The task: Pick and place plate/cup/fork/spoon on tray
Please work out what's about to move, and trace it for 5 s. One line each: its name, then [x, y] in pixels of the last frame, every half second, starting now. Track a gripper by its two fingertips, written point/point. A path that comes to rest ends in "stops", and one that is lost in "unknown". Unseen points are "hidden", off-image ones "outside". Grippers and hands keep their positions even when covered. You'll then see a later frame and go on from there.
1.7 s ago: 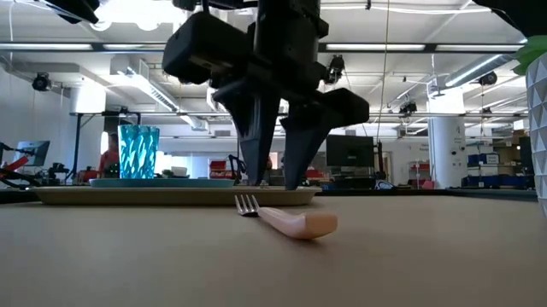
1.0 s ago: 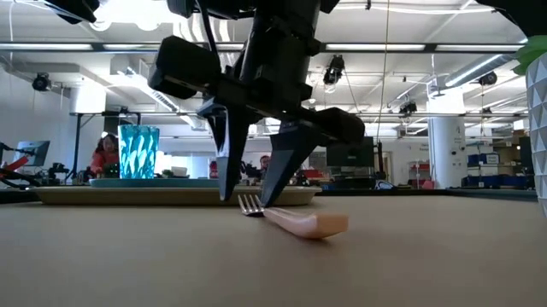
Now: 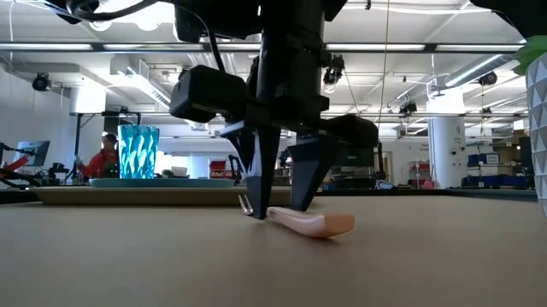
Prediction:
fork with pink handle: [297, 219] [242, 177] [220, 148] [245, 156] [258, 175] hidden hidden hidden hidden hidden hidden
robot's left gripper: [92, 21]/[92, 21] [92, 21]/[92, 21] [92, 21]/[92, 21] [90, 24]/[90, 24] [87, 23]/[87, 23] [78, 23]/[78, 23] [75, 19]/[75, 19] [74, 21]/[74, 21] stops
robot's right gripper: [250, 226]/[282, 229] [243, 239]/[246, 239] [200, 118]/[201, 119] [236, 144]/[238, 144] [243, 175]/[244, 175] [240, 197]/[241, 197] [248, 203]/[249, 203] [269, 207]/[270, 207] [263, 201]/[264, 201] [255, 198]/[256, 198] [251, 195]/[261, 197]

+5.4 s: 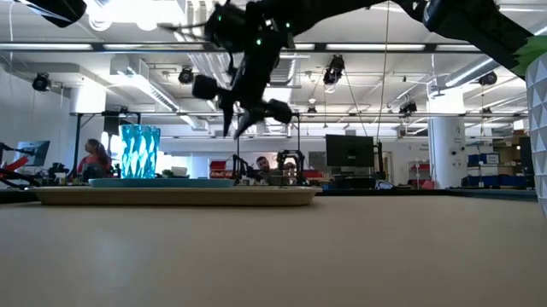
beige tray: [175, 196] [175, 196] [175, 196] [174, 196] [173, 196] [167, 197] [137, 199] [132, 200] [132, 200] [132, 200] [142, 200]
blue plate: [162, 183] [162, 183] [162, 183] [160, 183] [159, 183] [153, 183] [129, 183] [124, 183] [124, 183] [124, 183] [134, 183]
textured turquoise cup: [138, 152] [138, 152] [138, 152] [138, 152] [137, 152] [133, 151] [113, 149] [109, 148] [109, 148] [109, 148] [119, 148]
robot's left gripper: [71, 19]/[71, 19] [75, 21]/[75, 21] [91, 18]/[91, 18] stops
robot's right gripper: [228, 144]/[235, 146] [251, 132]/[251, 132] [256, 153]/[256, 153] [259, 180]/[259, 180] [262, 181]/[262, 181] [256, 193]/[256, 193] [242, 198]/[242, 198] [257, 178]/[257, 178] [283, 167]/[283, 167] [286, 190]/[286, 190] [286, 203]/[286, 203]

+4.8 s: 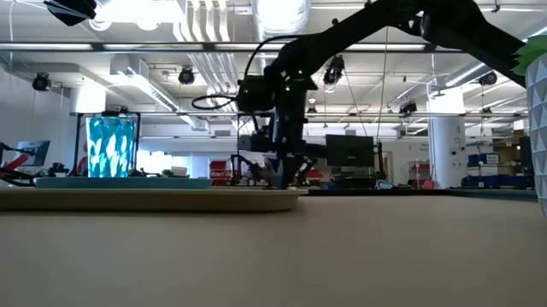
beige tray: [132, 200] [158, 200] [171, 200] [174, 200] [174, 200] [195, 200] [205, 200] [211, 200] [214, 200] [220, 200] [228, 200]
blue plate: [124, 183] [150, 183] [160, 183] [163, 183] [163, 183] [180, 183] [188, 183] [193, 183] [195, 183] [199, 183] [206, 183]
textured turquoise cup: [109, 148] [134, 148] [144, 148] [147, 148] [147, 148] [157, 148] [163, 148] [166, 148] [167, 148] [169, 147] [172, 147]
robot's right gripper: [277, 195]/[278, 195] [306, 207]/[306, 207] [334, 184]/[334, 184] [316, 171]/[317, 171] [323, 198]/[323, 198] [345, 205]/[345, 205] [371, 176]/[371, 176] [347, 188]/[347, 188] [360, 209]/[361, 209] [387, 209]/[387, 209] [414, 197]/[414, 197]

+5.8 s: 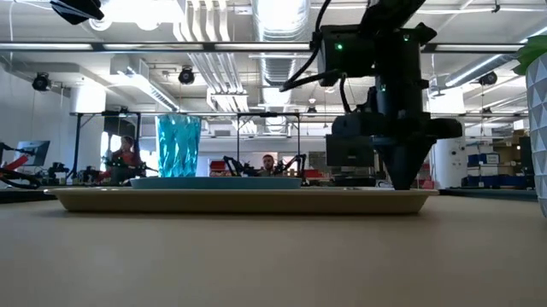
beige tray: [242, 200] [254, 201] [266, 201] [274, 201] [276, 200] [269, 200] stops
blue plate: [216, 183] [225, 183] [233, 183] [240, 183] [244, 183] [239, 183] stops
textured turquoise cup: [178, 147] [183, 146] [188, 145] [191, 145] [191, 146] [186, 146] stops
robot's left gripper: [101, 19]/[101, 19] [103, 17]/[103, 17] [104, 17]/[104, 17] [104, 16]/[104, 16] [105, 18]/[105, 18] [109, 21]/[109, 21] [109, 13]/[109, 13] stops
robot's right gripper: [399, 205]/[400, 205] [428, 213]/[428, 213] [401, 211]/[402, 211] [399, 211]/[399, 211] [395, 213]/[396, 213] [386, 212]/[386, 212] [369, 199]/[369, 199] [371, 199]/[371, 199] [374, 198]/[374, 198] [375, 196]/[375, 196] [356, 192]/[356, 192]

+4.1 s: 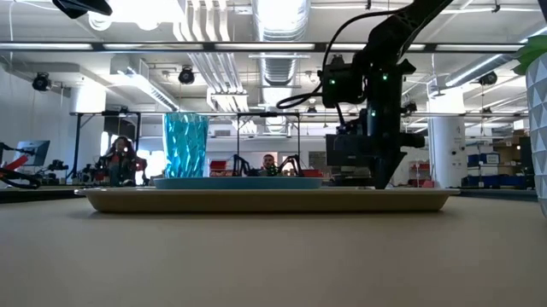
robot's left gripper: [112, 15]/[112, 15] [112, 15]/[112, 15] [112, 14]/[112, 14] [111, 13]/[111, 13] [112, 15]/[112, 15] [112, 15]/[112, 15] [112, 15]/[112, 15] [112, 15]/[112, 15] [111, 15]/[111, 15] [111, 15]/[111, 15] [100, 33]/[100, 33]
robot's right gripper: [375, 198]/[375, 198] [374, 196]/[374, 196] [354, 192]/[354, 192] [374, 204]/[374, 204] [363, 203]/[363, 203] [359, 201]/[359, 201] [348, 188]/[348, 188] [383, 200]/[384, 200] [389, 206]/[389, 206] [371, 202]/[372, 202] [354, 170]/[354, 170]

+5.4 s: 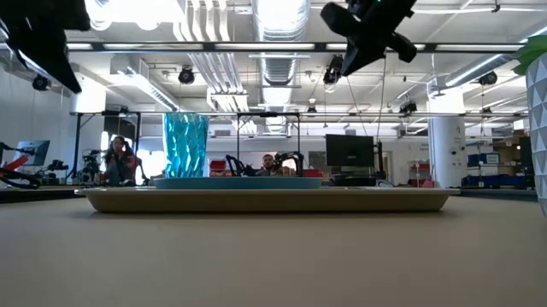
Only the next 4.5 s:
beige tray: [268, 200] [268, 200] [268, 200] [268, 200] [268, 200] [268, 200] [268, 200] [256, 200] [247, 199] [258, 197]
blue plate: [238, 183] [238, 183] [238, 183] [238, 183] [238, 183] [238, 183] [238, 183] [228, 183] [220, 182] [228, 179]
robot's left gripper: [75, 88]/[75, 88] [68, 158]/[68, 158] [88, 185]/[88, 185] [93, 200]/[93, 200] [107, 197]/[107, 197] [107, 196]/[107, 196] [92, 198]/[92, 198] [87, 193]/[87, 193] [85, 194]/[85, 194] [99, 186]/[99, 186]
robot's right gripper: [340, 83]/[341, 83] [339, 85]/[339, 85] [339, 85]/[339, 85] [339, 85]/[339, 85] [394, 114]/[394, 114] [406, 173]/[406, 173] [406, 183]/[406, 183] [417, 218]/[417, 218] [405, 211]/[406, 211] [414, 209]/[414, 209]

